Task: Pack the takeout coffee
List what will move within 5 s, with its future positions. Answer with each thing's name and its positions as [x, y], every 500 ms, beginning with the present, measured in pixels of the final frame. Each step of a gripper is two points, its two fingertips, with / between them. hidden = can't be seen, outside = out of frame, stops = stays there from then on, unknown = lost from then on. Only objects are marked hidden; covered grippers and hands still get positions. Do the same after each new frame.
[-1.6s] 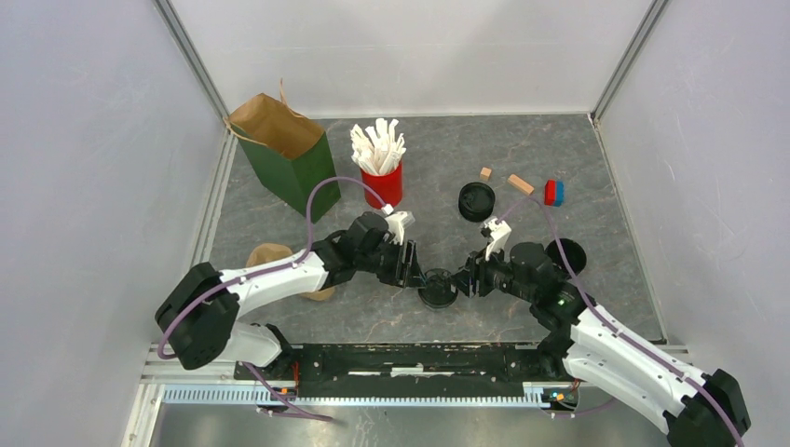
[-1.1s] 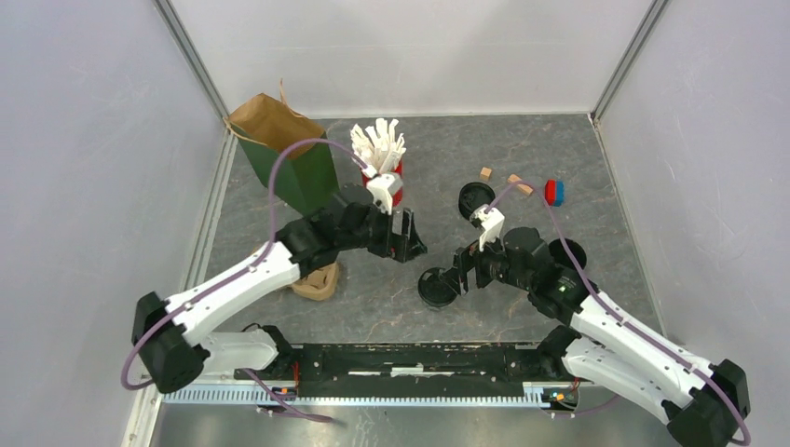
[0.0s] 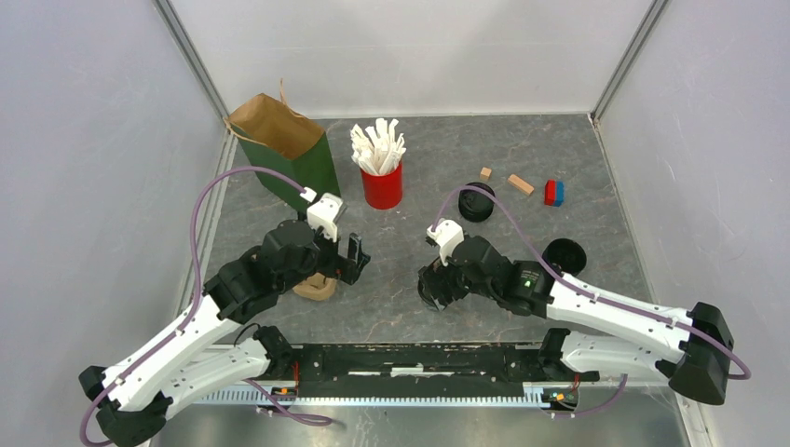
black coffee cup with lid: [436, 289] [436, 289] [436, 289] [445, 279] [468, 252] [485, 238] [496, 236] [496, 236] [497, 239] [484, 249] [460, 263]
robot's left gripper: [336, 240]/[367, 255] [335, 239]/[366, 255] [334, 239]/[366, 255] [332, 239]/[364, 255] [332, 239]/[364, 255] [332, 239]/[364, 255] [332, 239]/[364, 255] [332, 239]/[364, 255] [332, 239]/[364, 255] [335, 241]/[367, 255] [385, 253]/[410, 256]
robot's right gripper: [425, 290]/[450, 266] [423, 294]/[449, 269] [424, 294]/[447, 271] [433, 276]/[459, 256] [454, 243]/[482, 230] [483, 227]/[513, 219] [485, 232]/[518, 223] [486, 226]/[520, 217] [486, 236]/[519, 226] [475, 245]/[506, 230] [450, 273]/[473, 247]

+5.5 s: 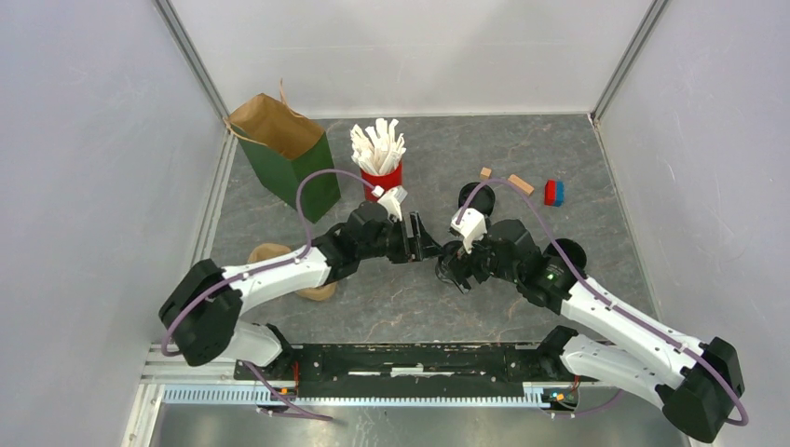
black coffee cup with lid: [457, 264] [463, 272] [465, 282] [468, 289] [469, 293] [460, 279] [457, 259] [459, 254] [460, 253] [461, 255] [466, 258]
robot's left gripper: [425, 253]/[443, 251] [439, 257]/[452, 256] [445, 263]/[457, 262] [438, 262]/[452, 261] [430, 264]/[445, 264] [422, 258]/[440, 257] [419, 244]/[437, 240] [435, 243]/[446, 234] [441, 244]/[448, 237] [443, 245]/[446, 242] [448, 246]/[451, 243]
robot's right gripper: [446, 273]/[468, 246] [448, 273]/[470, 246] [454, 276]/[478, 250] [458, 283]/[485, 265] [455, 285]/[481, 270] [447, 273]/[469, 253] [447, 262]/[468, 237] [449, 259]/[470, 233] [449, 258]/[471, 232] [448, 262]/[472, 235] [453, 265]/[480, 241]

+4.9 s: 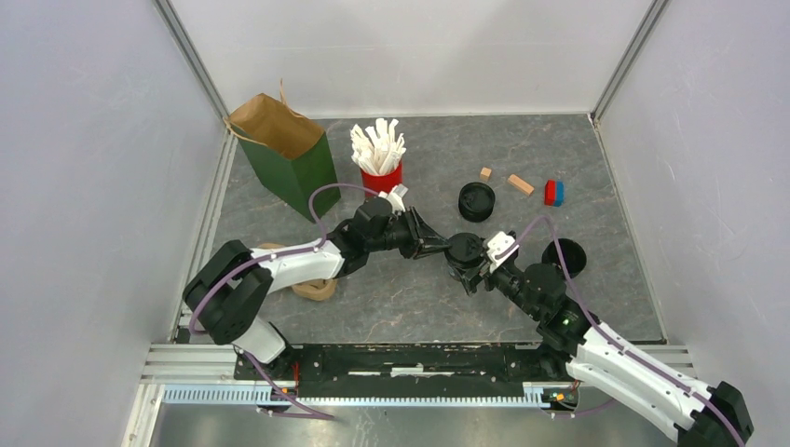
black coffee cup with lid: [465, 258] [472, 257] [477, 251] [484, 247] [496, 255] [503, 256] [507, 255] [503, 251] [498, 247] [498, 244] [500, 250]
robot's left gripper: [447, 246]/[450, 243] [457, 245]/[460, 243] [469, 233]/[472, 231] [469, 230]/[473, 229] [464, 236]/[470, 235] [445, 234]/[457, 235] [433, 243]/[446, 244] [424, 240]/[438, 244] [416, 243]/[431, 247] [411, 244]/[427, 248] [399, 241]/[417, 248]
robot's right gripper: [453, 265]/[479, 240] [461, 268]/[490, 247] [470, 268]/[501, 251] [472, 258]/[505, 243] [474, 258]/[508, 245] [502, 255]/[537, 252] [505, 255]/[536, 252] [504, 251]/[521, 248] [500, 253]/[519, 251] [504, 251]/[513, 250] [511, 235]/[519, 233]

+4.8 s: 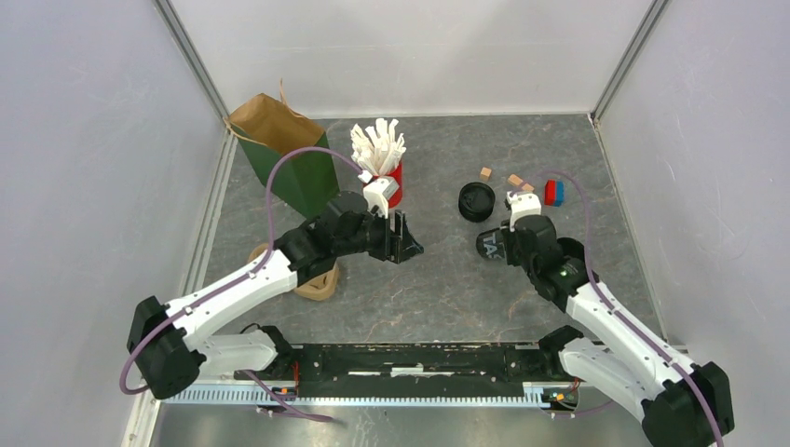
black coffee cup with lid: [499, 245] [504, 263] [505, 264] [512, 271] [515, 276] [498, 248] [503, 231] [505, 237] [505, 243] [505, 248] [501, 254]
robot's left gripper: [404, 243]/[422, 249] [383, 241]/[403, 250] [377, 246]/[397, 257] [375, 248]/[396, 258] [374, 247]/[395, 257] [357, 245]/[380, 257] [342, 241]/[366, 254] stops
robot's right gripper: [507, 242]/[516, 240] [508, 232]/[523, 227] [511, 237]/[533, 235] [510, 248]/[527, 247] [513, 249]/[520, 249] [498, 223]/[504, 220] [489, 212]/[495, 208] [488, 222]/[493, 219] [487, 228]/[493, 224] [482, 233]/[497, 225] [463, 225]/[488, 213]

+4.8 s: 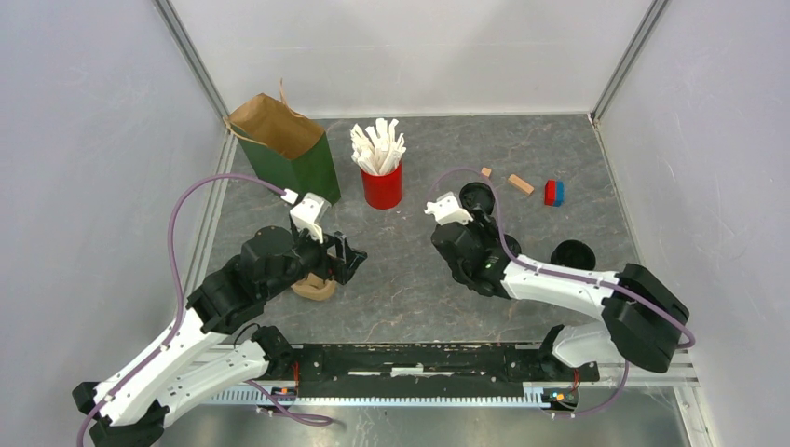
open black coffee cup: [569, 264] [569, 264] [568, 267] [569, 274] [574, 287] [573, 289] [574, 288] [575, 286] [568, 282] stops
robot's right gripper: [470, 227]/[491, 217] [501, 209]/[530, 206] [558, 229]/[570, 230] [557, 240]/[567, 242] [556, 245]/[573, 247] [562, 251]/[583, 254] [564, 259]/[578, 261] [565, 264]/[570, 265] [555, 248]/[556, 248] [560, 246]/[575, 248] [559, 250]/[580, 253]

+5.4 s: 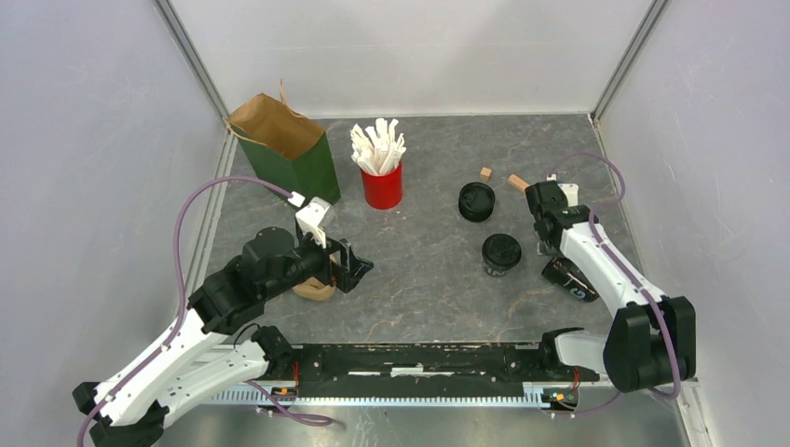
open black coffee cup: [570, 279] [576, 279] [566, 264] [556, 250] [548, 237] stops
robot's right gripper: [556, 253]/[575, 254] [577, 258]/[577, 258] [576, 244]/[576, 244] [570, 234]/[570, 234] [568, 235]/[574, 237] [558, 213]/[571, 214] [526, 218]/[538, 217] [529, 222]/[539, 220] [532, 224]/[539, 223] [535, 223]/[536, 223] [539, 224]/[539, 224]

